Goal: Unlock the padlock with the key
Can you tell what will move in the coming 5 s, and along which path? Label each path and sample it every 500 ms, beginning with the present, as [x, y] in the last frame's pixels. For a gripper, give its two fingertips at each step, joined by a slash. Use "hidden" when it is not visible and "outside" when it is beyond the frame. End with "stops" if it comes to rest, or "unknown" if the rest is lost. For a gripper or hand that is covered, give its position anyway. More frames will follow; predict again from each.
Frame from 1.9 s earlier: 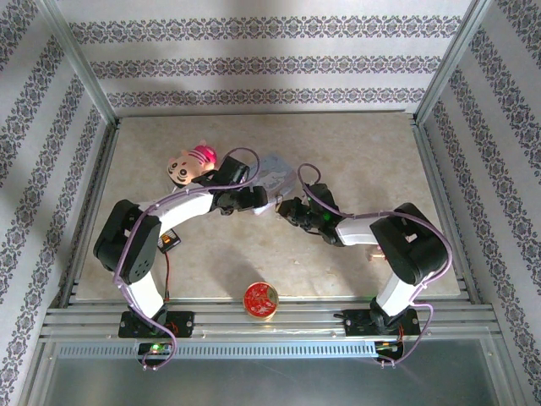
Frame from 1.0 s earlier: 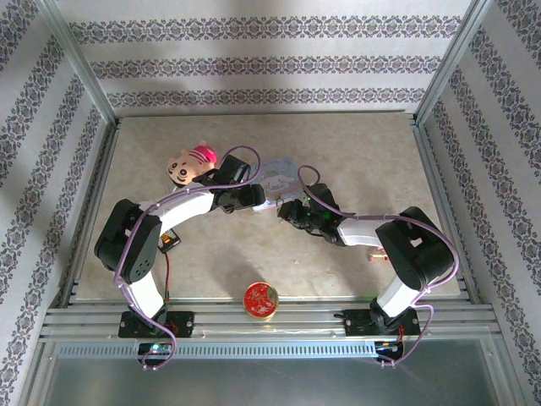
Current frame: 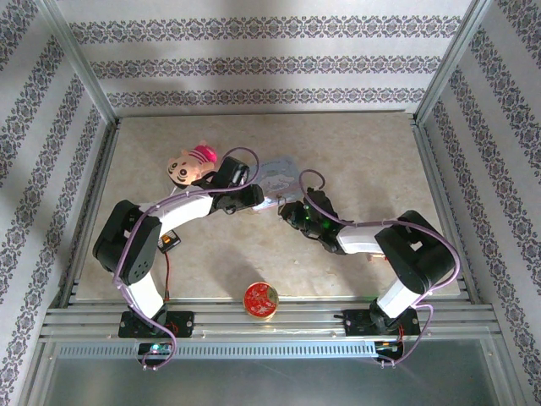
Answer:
small key on ring: [282, 212] [282, 211] [282, 209] [282, 208] [281, 206] [283, 205] [284, 203] stops
robot's left gripper: [247, 202]/[259, 199] [250, 203]/[261, 199] [252, 204]/[262, 200] stops
robot's right gripper: [283, 210]/[284, 210] [285, 209]/[285, 209] [285, 206]/[285, 206] [285, 205]/[285, 205] [283, 205]/[283, 205] [285, 202]/[285, 202] [289, 198]/[289, 198] [289, 196]/[289, 196] [289, 199]/[290, 202] [291, 201]/[294, 205] [285, 195]/[290, 201]

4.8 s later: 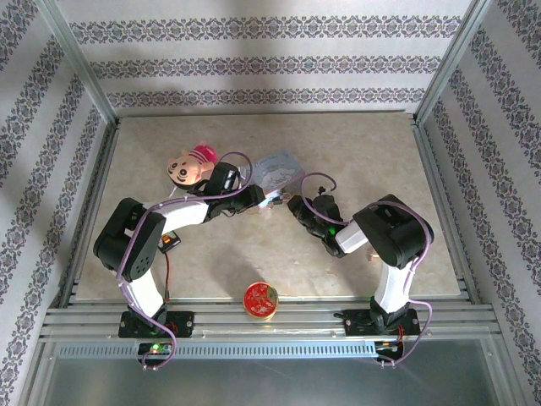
light blue tin box: [276, 177] [275, 176] [274, 176] [274, 176] [274, 176] [274, 176] [274, 176] [273, 175] [270, 174] [267, 172] [266, 171]
robot's left gripper: [255, 202]/[262, 198] [255, 201]/[262, 198] [253, 199]/[260, 196] [253, 199]/[260, 196] [253, 199]/[260, 196] [252, 199]/[259, 196] [252, 199]/[259, 196] [252, 199]/[259, 195] [245, 194]/[252, 190] stops
robot's right gripper: [290, 200]/[294, 204] [277, 198]/[285, 205] [272, 204]/[284, 209] [282, 203]/[293, 207] [268, 202]/[286, 205] [269, 198]/[287, 201] [273, 204]/[290, 206] [284, 195]/[299, 199] [294, 201]/[312, 205] [283, 191]/[302, 195] [285, 196]/[303, 200]

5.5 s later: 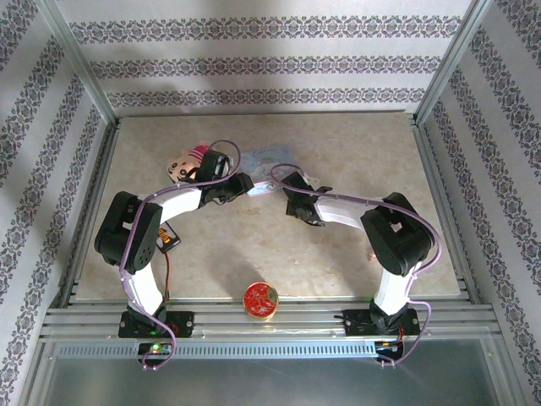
small key on ring: [295, 207] [303, 216] stops
robot's left gripper: [243, 191]/[251, 186] [235, 187]/[243, 182] [214, 195]/[232, 182] [158, 214]/[185, 202] [147, 213]/[178, 206] [149, 205]/[178, 201] [161, 193]/[189, 194] [165, 185]/[192, 188] stops
robot's right gripper: [296, 207]/[311, 209] [300, 211]/[314, 213] [311, 205]/[330, 209] [354, 210]/[383, 222] [359, 212]/[389, 221] [361, 203]/[393, 208] [365, 202]/[396, 206] [355, 198]/[384, 200] [347, 194]/[374, 192] [346, 186]/[373, 184] [345, 187]/[372, 185]

